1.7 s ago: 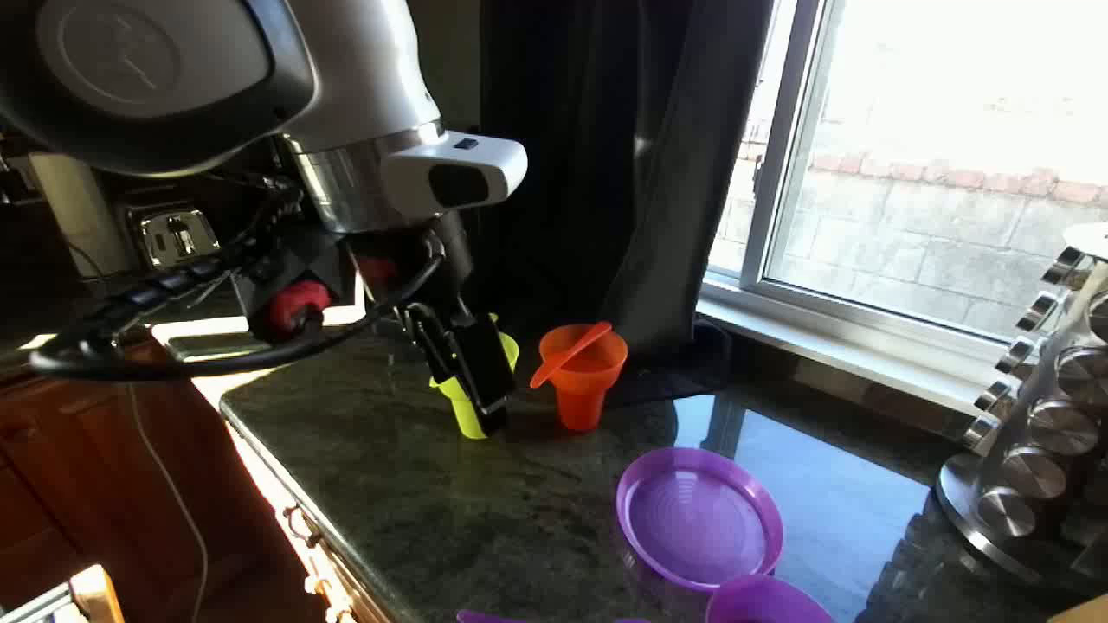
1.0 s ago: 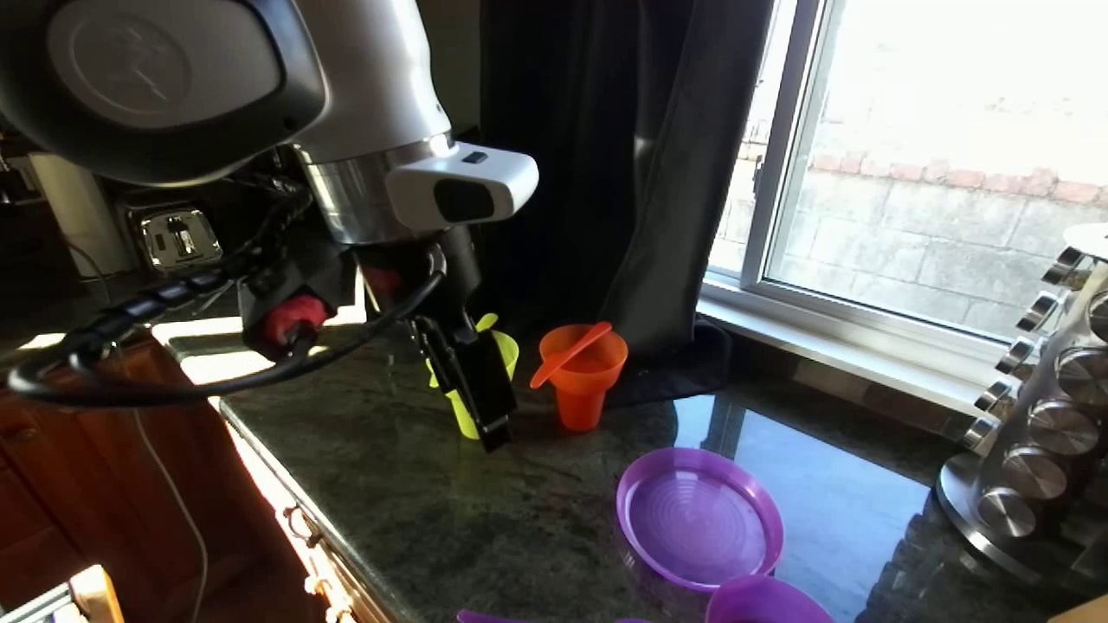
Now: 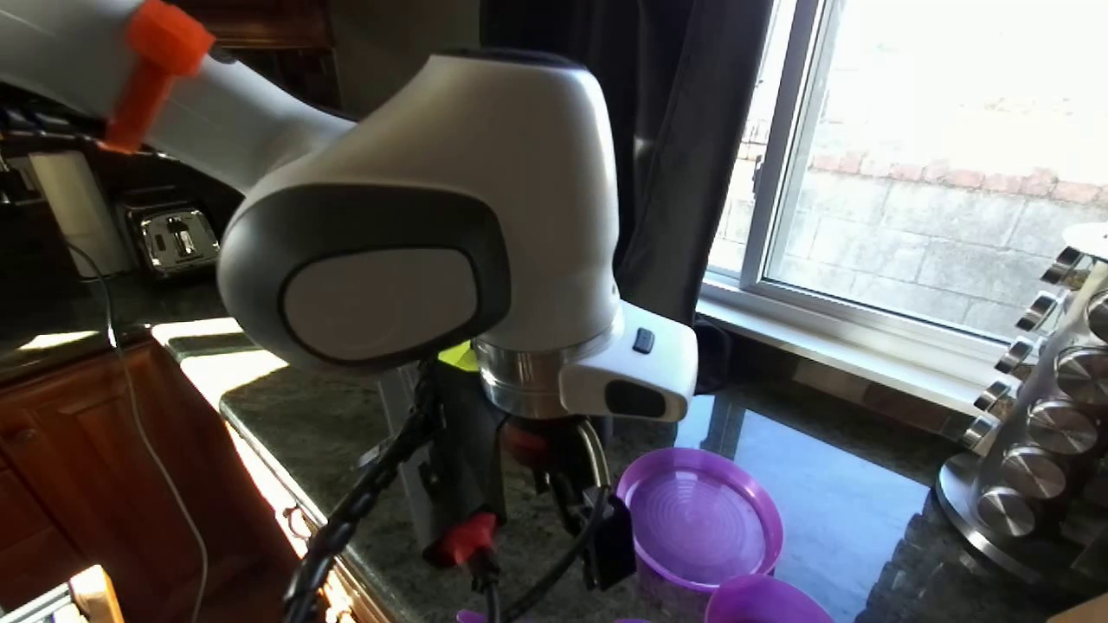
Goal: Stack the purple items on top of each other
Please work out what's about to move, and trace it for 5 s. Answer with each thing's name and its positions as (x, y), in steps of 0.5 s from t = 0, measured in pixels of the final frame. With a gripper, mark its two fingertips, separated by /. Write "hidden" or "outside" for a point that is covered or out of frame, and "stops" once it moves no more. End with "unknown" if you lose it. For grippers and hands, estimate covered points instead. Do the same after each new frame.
purple plastic cup: hidden hidden hidden hidden (602, 620) (590, 574) (565, 545) (539, 520) (530, 512) stops
gripper: (598, 577)/(548, 494) (629, 618)/(578, 527) outside/(591, 560) outside/(582, 602) (582, 607)/(580, 603) (569, 550)/(566, 547) (536, 496)/(533, 494) (508, 491)/(503, 488) (527, 489)/(488, 470) (565, 462)/(503, 426) (663, 524)/(601, 446)

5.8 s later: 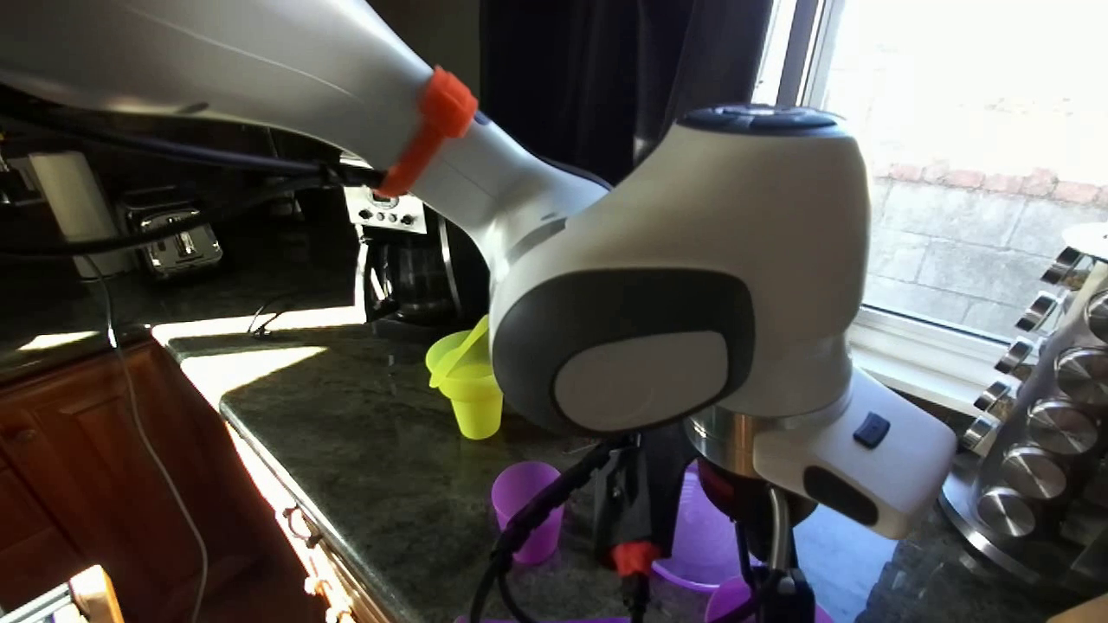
purple plastic bowl: (767, 616) (767, 616) (767, 616) (767, 616) (728, 570) (686, 521) (618, 485) (527, 460) (506, 468) (512, 469) (521, 469)
gripper: outside/(741, 523) outside/(755, 588) outside outside outside (733, 587)/(732, 583) (642, 526)/(641, 522) (559, 491)/(556, 489) (544, 494)/(541, 491) (550, 493)/(548, 491) (564, 498)/(561, 495)

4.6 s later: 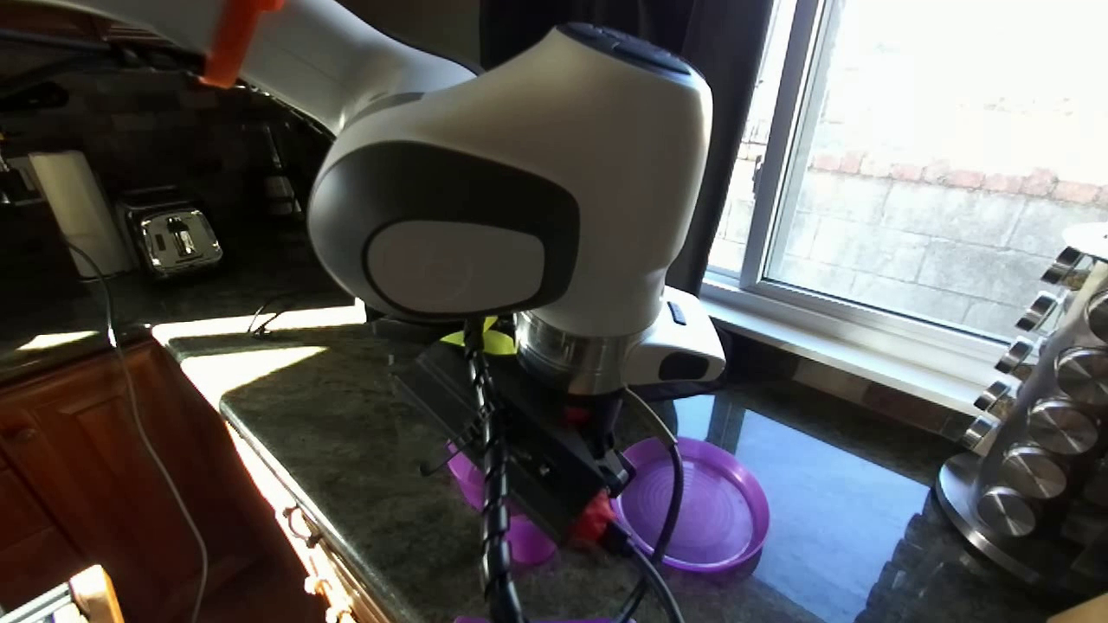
gripper: (553, 493)/(550, 491) (564, 499)/(562, 497) (564, 503)/(562, 500) (570, 506)/(567, 503) (571, 505)/(568, 503) (579, 515)/(560, 494) (610, 533)/(558, 469) (630, 580)/(588, 476) outside/(590, 518) outside/(593, 544) outside/(606, 557)

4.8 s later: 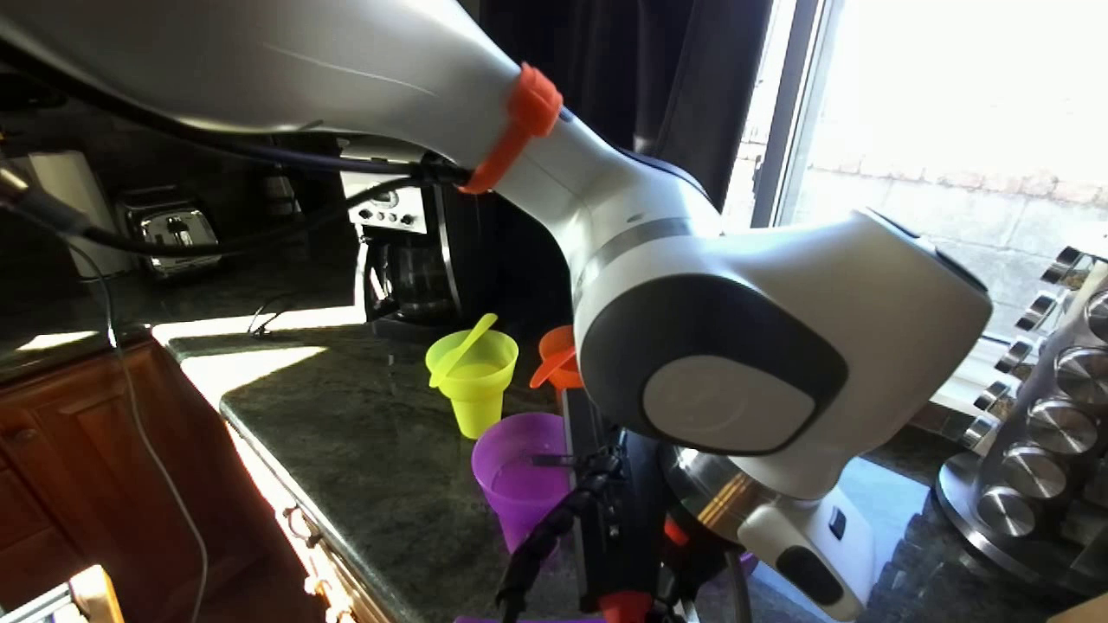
gripper: outside/(604, 554) outside/(604, 565) outside/(604, 578) outside/(607, 602) (609, 621)/(608, 612) outside outside/(611, 587) outside/(609, 548) outside/(604, 581) (612, 604)/(610, 594) (611, 606)/(611, 605)

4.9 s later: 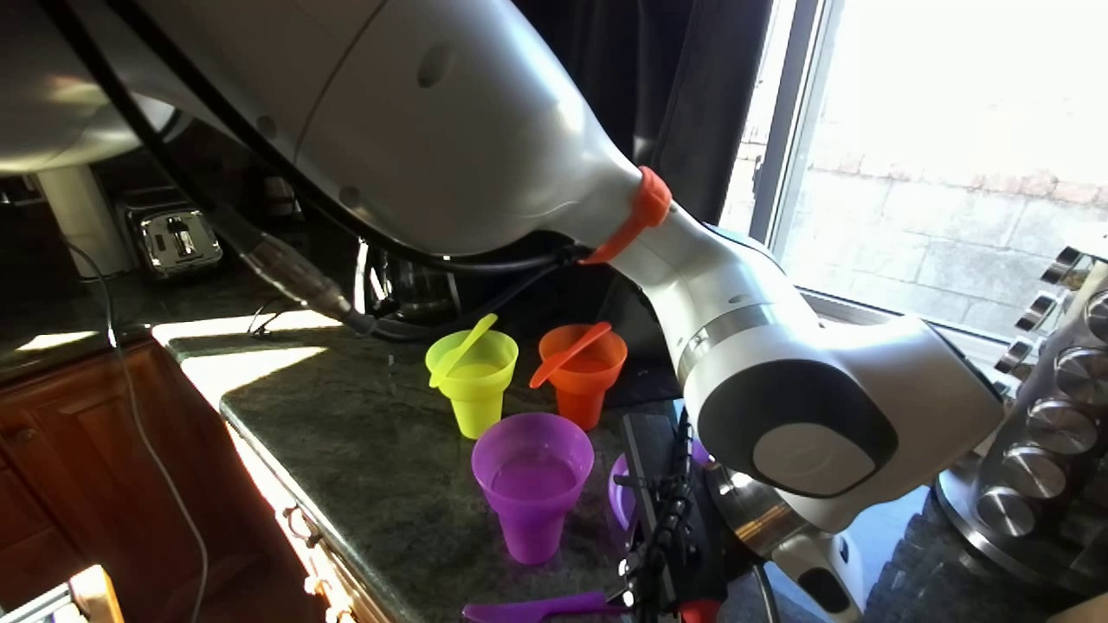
purple plastic knife: (549, 607) (549, 607) (549, 607) (549, 607) (549, 607) (549, 607) (550, 607) (551, 607) hidden hidden (553, 563)
gripper: (612, 604)/(612, 603) (614, 621)/(608, 590) outside/(601, 553) outside/(593, 548) outside/(593, 568) outside/(592, 576) outside/(589, 580) (597, 608)/(594, 597) outside/(596, 617) outside (622, 547)/(616, 535)

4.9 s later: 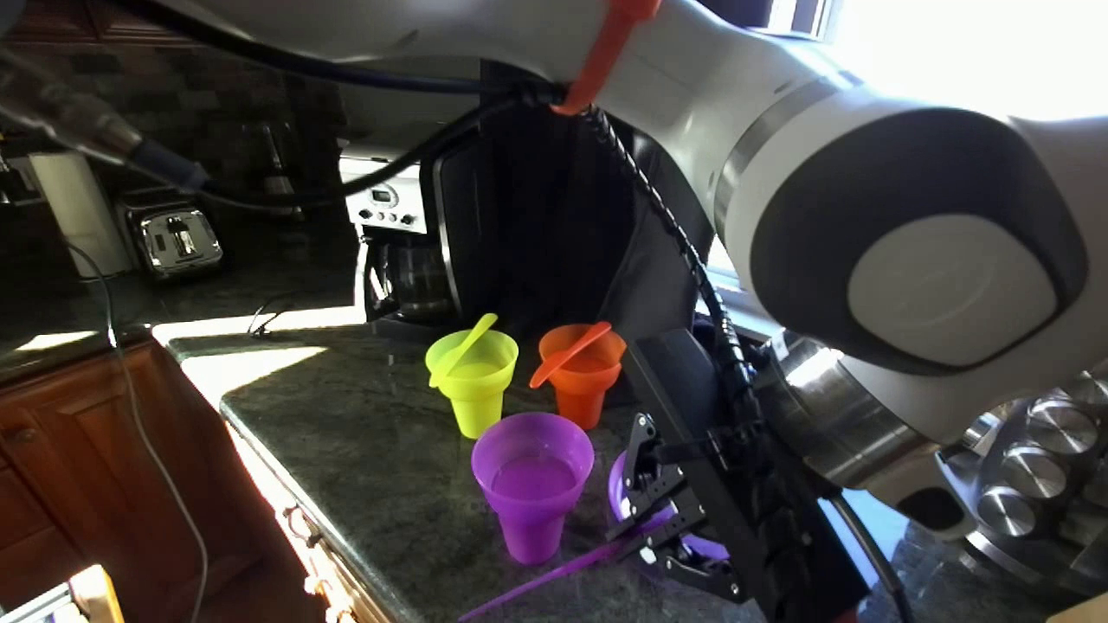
purple plastic knife: (554, 575) (544, 492) (534, 470) (523, 453) (512, 436) (513, 437) (512, 443) (507, 452) stops
gripper: (622, 562)/(616, 549) (606, 473)/(600, 463) (569, 421)/(564, 412) (560, 418)/(555, 410) (557, 423)/(553, 414) (557, 429)/(553, 420) (559, 432)/(555, 424) (569, 449)/(550, 407) (586, 458)/(549, 376) (561, 420)/(533, 338) (561, 417)/(528, 341)

